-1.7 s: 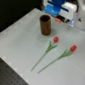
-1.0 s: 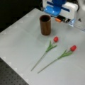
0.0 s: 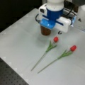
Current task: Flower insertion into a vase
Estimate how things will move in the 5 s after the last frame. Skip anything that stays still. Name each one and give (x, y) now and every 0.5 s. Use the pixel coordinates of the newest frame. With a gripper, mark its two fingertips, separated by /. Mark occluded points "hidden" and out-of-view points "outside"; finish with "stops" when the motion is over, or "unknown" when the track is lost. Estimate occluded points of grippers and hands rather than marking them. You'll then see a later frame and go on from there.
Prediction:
red tulip with green stem: (46, 52) (46, 52) (46, 52) (46, 52) (46, 52) (46, 52) (46, 52) (46, 52) (47, 51) (48, 44) (48, 29)
white two-finger robot gripper: (47, 27)/(60, 33) (45, 34)/(56, 39) (42, 40)/(53, 46) (39, 46)/(50, 52) (41, 49)/(51, 55) (42, 51)/(51, 56) (43, 52)/(48, 55) (44, 53)/(46, 54) (45, 52)/(46, 53) (46, 45)/(47, 46) (46, 30)/(47, 30)

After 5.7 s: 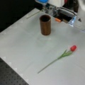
red tulip with green stem: (49, 8) hidden hidden hidden hidden hidden hidden hidden hidden hidden (50, 4)
white two-finger robot gripper: (46, 8)/(48, 8) outside outside outside outside outside outside outside outside outside (49, 5)/(50, 6)

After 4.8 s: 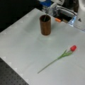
red tulip with green stem: (50, 3) (50, 6) (49, 9) (50, 10) stops
white two-finger robot gripper: (49, 4)/(51, 5) (49, 7)/(50, 8) (48, 10)/(50, 11) (46, 11)/(51, 13) (41, 10)/(52, 15) (38, 10)/(50, 16) (39, 13)/(51, 18) (45, 16)/(58, 21) (49, 24)/(62, 30) (54, 32)/(67, 38) (55, 41)/(67, 47)

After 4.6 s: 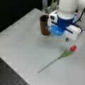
red tulip with green stem: (59, 58) (59, 58) (59, 58) (59, 58) (59, 58) (59, 58) (59, 59) (59, 59) (61, 52) (61, 38) (60, 28)
white two-finger robot gripper: (54, 34)/(67, 40) (55, 42)/(67, 48) (55, 50)/(67, 56) (53, 54)/(64, 60) (52, 56)/(62, 63) (53, 58)/(61, 63) (55, 59)/(60, 62) (58, 60)/(59, 61) (60, 53)/(61, 54) (60, 38)/(61, 39) (58, 28)/(60, 29)

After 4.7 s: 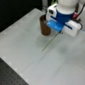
red tulip with green stem: (61, 31) (59, 26) (58, 20) (57, 16) (57, 15) (57, 13) (55, 10) (53, 5) (50, 1) (51, 1) (52, 1)
white two-finger robot gripper: (59, 32)/(61, 32) (58, 26)/(59, 27) (56, 21)/(57, 22) (55, 17)/(56, 18) (55, 16)/(56, 16) (55, 14)/(56, 15) (53, 10)/(54, 11) (50, 6)/(52, 7) (48, 2)/(49, 3) outside outside

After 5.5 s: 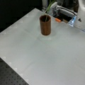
red tulip with green stem: (53, 1) (53, 2) (52, 3) (52, 4) (52, 5) (51, 7) (51, 7) (50, 7) (50, 8) (50, 10) (50, 11)
white two-finger robot gripper: outside outside (51, 3)/(52, 4) (51, 4)/(52, 5) (50, 6)/(52, 7) (50, 8)/(52, 8) (50, 8)/(51, 8) (49, 8)/(50, 8) (49, 9)/(50, 10) (49, 11)/(50, 12) (44, 10)/(53, 14)

